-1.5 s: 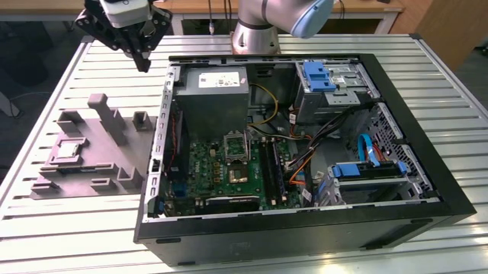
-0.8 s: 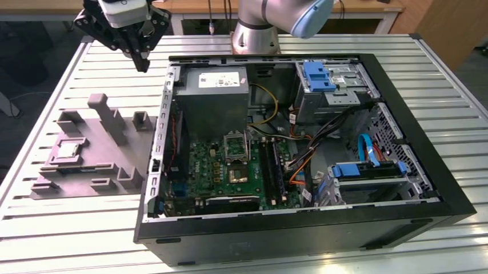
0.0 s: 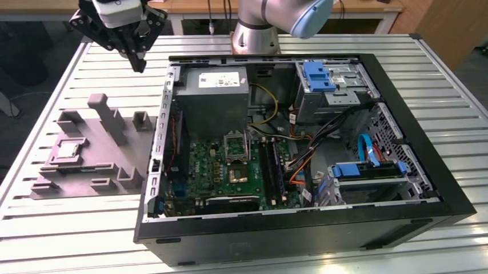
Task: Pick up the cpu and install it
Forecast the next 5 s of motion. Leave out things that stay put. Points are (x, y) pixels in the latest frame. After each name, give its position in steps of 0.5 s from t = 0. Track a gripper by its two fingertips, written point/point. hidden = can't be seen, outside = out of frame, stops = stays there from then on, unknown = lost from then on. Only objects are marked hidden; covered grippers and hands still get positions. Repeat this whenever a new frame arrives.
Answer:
gripper: (142, 73)/(142, 73) (140, 73)/(140, 73) (139, 73)/(139, 73) (138, 73)/(138, 73) (137, 73)/(137, 73) (136, 73)/(136, 73) (135, 73)/(134, 73) (134, 73)/(133, 73) stops

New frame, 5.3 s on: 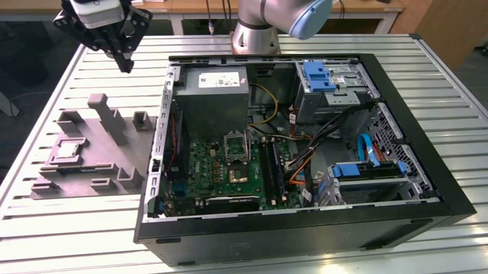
gripper: (129, 73)/(129, 73) (128, 73)/(128, 73) (128, 73)/(127, 73) (127, 73)/(127, 73) (126, 73)/(126, 73) (125, 73)/(125, 73) (125, 74)/(124, 74) (122, 74)/(122, 74) (118, 74)/(118, 74) stops

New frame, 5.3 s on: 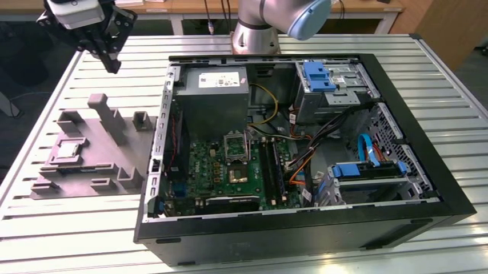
gripper: (116, 74)/(116, 74) (115, 74)/(115, 74) (114, 74)/(114, 74) (112, 74)/(111, 74) (111, 75)/(110, 75) (109, 75)/(109, 75) (109, 75)/(108, 75) (108, 75)/(107, 75) (107, 75)/(107, 75) (105, 75)/(104, 75) (97, 76)/(96, 76)

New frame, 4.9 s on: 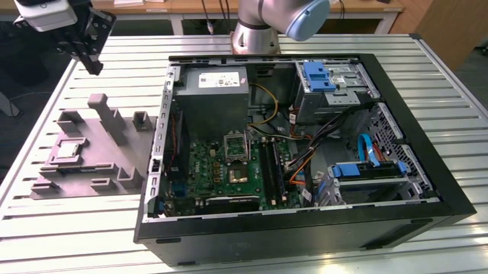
gripper: (98, 76)/(98, 76) (92, 76)/(92, 76) (89, 76)/(88, 76) (78, 77)/(78, 77) (75, 78)/(74, 78) (75, 78)/(74, 78) (74, 78)/(74, 78) (70, 78)/(70, 78) (67, 78)/(66, 78) stops

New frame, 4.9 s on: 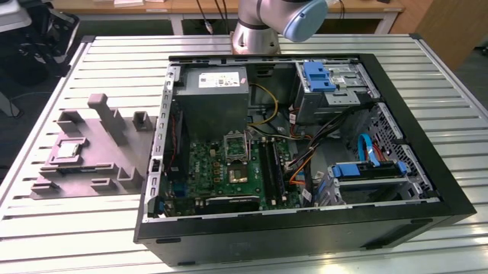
gripper: (66, 78)/(65, 78) (64, 78)/(63, 78) (61, 78)/(60, 78) (55, 79)/(55, 79) (50, 79)/(50, 79) (46, 79)/(45, 79) (41, 79)/(40, 79) (35, 80)/(35, 80) (30, 80)/(30, 80) (25, 80)/(25, 80) (21, 80)/(21, 80)

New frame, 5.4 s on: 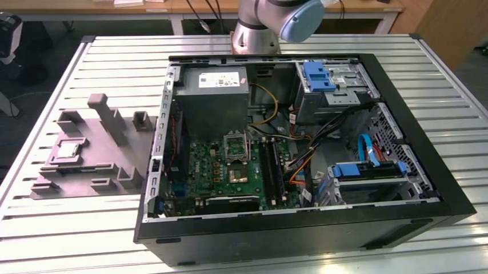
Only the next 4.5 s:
gripper: (18, 81)/(17, 81) (13, 81)/(13, 81) (8, 81)/(8, 81) (4, 81)/(4, 81) outside outside outside (4, 82)/outside (9, 81)/outside (13, 80)/outside

